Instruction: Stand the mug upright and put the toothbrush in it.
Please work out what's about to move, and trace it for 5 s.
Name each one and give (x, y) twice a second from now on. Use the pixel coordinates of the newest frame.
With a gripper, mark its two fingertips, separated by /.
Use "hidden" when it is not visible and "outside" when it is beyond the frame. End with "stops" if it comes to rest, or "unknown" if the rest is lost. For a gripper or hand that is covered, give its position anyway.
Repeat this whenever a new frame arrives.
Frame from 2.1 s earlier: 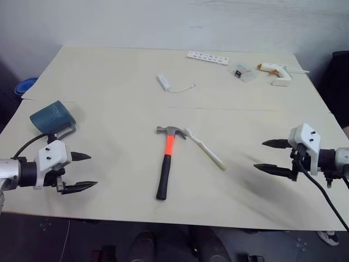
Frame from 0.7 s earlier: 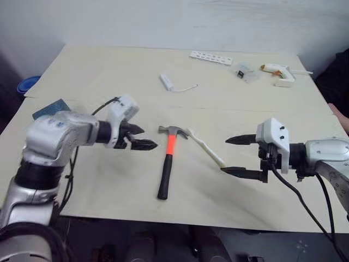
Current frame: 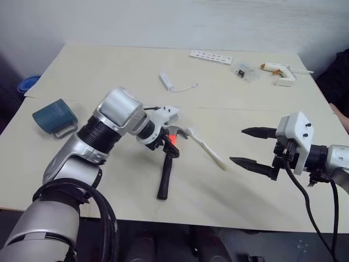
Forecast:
orange and black claw hammer: (168, 157) (171, 156) (161, 153) (126, 144) (127, 145) (122, 152) (91, 160) (30, 151) (9, 149) (14, 153) (14, 153)
blue mug: (56, 118) (57, 117) (54, 118) (51, 120) (56, 117) (53, 118) (50, 120) (55, 118) (53, 119) (48, 121) (48, 121)
left gripper: (167, 140)/(178, 156) (171, 147)/(177, 155) (161, 148)/(165, 153) (126, 141)/(131, 149) (135, 138)/(141, 152) (132, 144)/(136, 151) (113, 153)/(117, 161) outside outside (21, 145)/(27, 154) (36, 134)/(47, 154)
right gripper: (241, 131)/(229, 158) (240, 129)/(227, 155) (237, 131)/(224, 157) (229, 131)/(219, 158) (225, 129)/(216, 155) (222, 131)/(214, 158) (218, 130)/(211, 158) (207, 130)/(204, 157) (205, 127)/(203, 155) (209, 128)/(205, 156) (210, 129)/(207, 158)

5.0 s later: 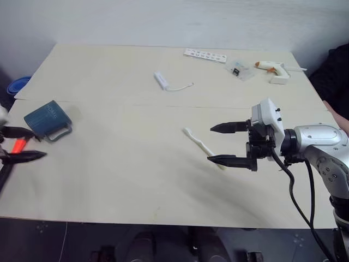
blue mug: (48, 121) (48, 121) (48, 121) (50, 120) (62, 118) (133, 115) (143, 127) (152, 139) (153, 144) (152, 144) (147, 145)
white toothbrush: (204, 148) (204, 148) (204, 148) (204, 148) (205, 148) (207, 148) (207, 148) (207, 148) (208, 149) (207, 149) (195, 137)
left gripper: (36, 134)/(47, 154) (63, 132)/(79, 146) (62, 132)/(73, 148) (67, 130)/(75, 142) (82, 122)/(84, 128) (143, 118)/(147, 121) (150, 133)/(157, 142) (157, 148)/(168, 164) (137, 161)/(146, 186) (116, 154)/(118, 188) (108, 144)/(107, 182)
right gripper: (210, 129)/(207, 158) (208, 130)/(204, 158) (211, 129)/(204, 156) (211, 127)/(204, 155) (211, 128)/(204, 155) (213, 128)/(206, 156) (213, 131)/(207, 157) (214, 133)/(208, 158) (208, 137)/(201, 161) (204, 133)/(193, 150) (192, 123)/(180, 133)

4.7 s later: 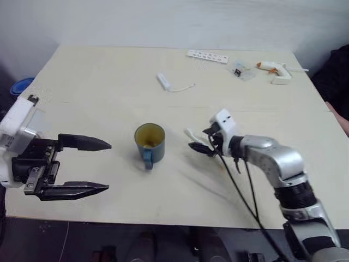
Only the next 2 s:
blue mug: (150, 144) (146, 145) (141, 146) (139, 146) (137, 148)
white toothbrush: (206, 148) (188, 129) (170, 110) (134, 93) (126, 113)
left gripper: (112, 147)/(109, 187) (106, 142)/(105, 179) (99, 137)/(101, 171) (91, 136)/(96, 168) (90, 133)/(96, 162)
right gripper: (202, 131)/(188, 144) (185, 117)/(175, 126) (168, 103)/(162, 108) (130, 86)/(125, 90) (122, 91)/(107, 99)

